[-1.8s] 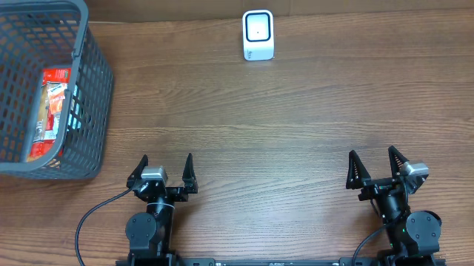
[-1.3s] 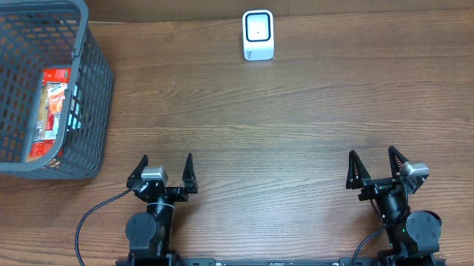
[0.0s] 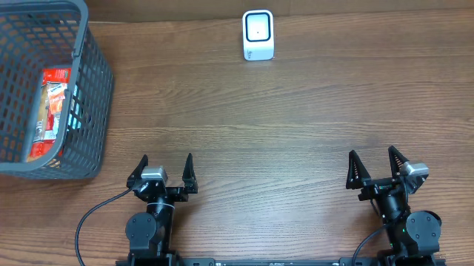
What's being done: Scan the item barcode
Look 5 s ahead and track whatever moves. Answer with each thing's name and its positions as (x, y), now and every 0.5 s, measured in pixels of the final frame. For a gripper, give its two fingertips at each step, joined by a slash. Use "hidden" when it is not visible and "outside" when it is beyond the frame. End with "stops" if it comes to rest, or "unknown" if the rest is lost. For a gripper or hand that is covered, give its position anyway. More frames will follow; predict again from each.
left gripper: (145, 155)/(190, 154) (145, 155)/(190, 154) (145, 155)/(190, 154) (147, 156)/(192, 155) (144, 167)/(193, 165) (125, 137)/(183, 135) (99, 87)/(161, 86) (78, 88)/(124, 88) (56, 90)/(87, 90) (45, 92)/(64, 94) (49, 98)/(63, 99)

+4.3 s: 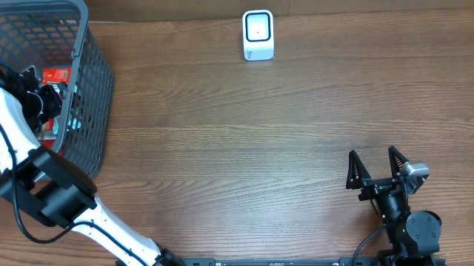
teal wipes packet: (66, 109) (65, 109) (64, 108) (58, 101) (31, 65) (48, 43) (156, 54) (246, 104) (274, 130) (272, 135) (272, 135)
small orange tissue pack: (58, 98) hidden hidden hidden (26, 52) (42, 26) (150, 35) hidden hidden hidden hidden
left gripper: (43, 90)/(64, 92) (47, 95)/(63, 97) (50, 100)/(62, 101) (45, 93)/(60, 95) (24, 64)/(50, 66) (39, 43)/(71, 44) (141, 54)/(176, 55) (235, 99)/(261, 104) (263, 124)/(288, 129) (260, 129)/(287, 134) (256, 124)/(295, 131)

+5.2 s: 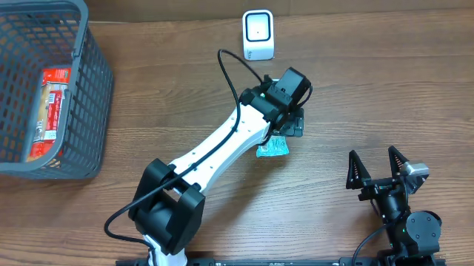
left gripper: (256, 120)/(300, 126) (254, 125)/(297, 131) (254, 132)/(291, 138) (260, 135)/(284, 139) (257, 132)/(293, 137) (254, 115)/(298, 120) (194, 70)/(250, 74) (56, 43)/(116, 40) (2, 72)/(36, 66) (18, 96)/(46, 89) (32, 106)/(59, 103)

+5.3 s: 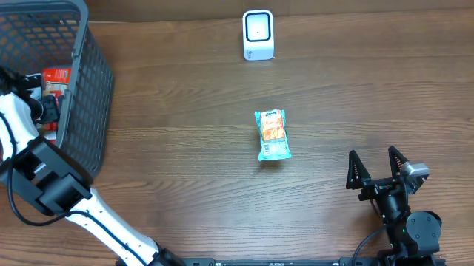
long red spaghetti packet: (50, 117) (49, 113) (46, 107) (30, 82) (24, 51) (136, 73) (208, 113) (222, 132) (223, 138) stops
left gripper: (36, 109)/(61, 108) (38, 111)/(58, 110) (38, 108)/(54, 107) (28, 92)/(46, 90) outside (120, 73)/(146, 73) (199, 107)/(218, 109) (215, 128)/(233, 129) (212, 133)/(237, 133) (204, 123)/(238, 122) (186, 106)/(219, 103)

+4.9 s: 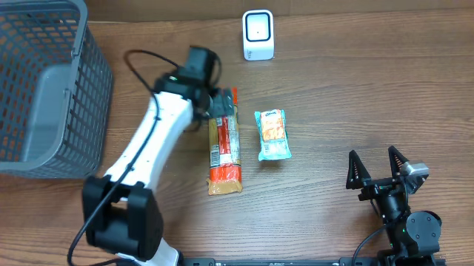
left gripper: (198, 105)/(231, 103) (154, 107)/(185, 102) (141, 108)/(171, 101) stops
right gripper: (352, 151)/(391, 146) (352, 151)/(391, 146) (352, 151)/(391, 146) (352, 151)/(391, 146) (364, 152)/(407, 148) (378, 136)/(425, 136) (350, 122)/(371, 124) (315, 122)/(323, 125) (280, 128)/(287, 131) (277, 125)/(283, 128) (278, 123)/(283, 127)

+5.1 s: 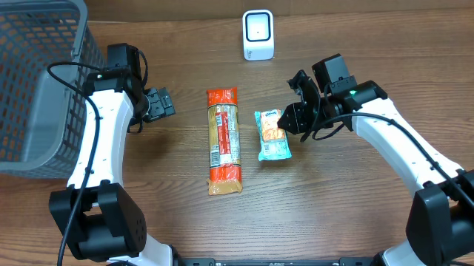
small orange tissue pack: (272, 126) (272, 126) (271, 126) (275, 118) (290, 115) (311, 118) (325, 120) stops
right gripper: (278, 123)/(283, 127) (274, 126)/(280, 129) (275, 126)/(278, 129) (281, 118)/(283, 121) (297, 117)/(298, 119) (317, 120)/(318, 122) (332, 123)/(333, 125) (332, 124)/(333, 126) (332, 123)/(332, 126) stops

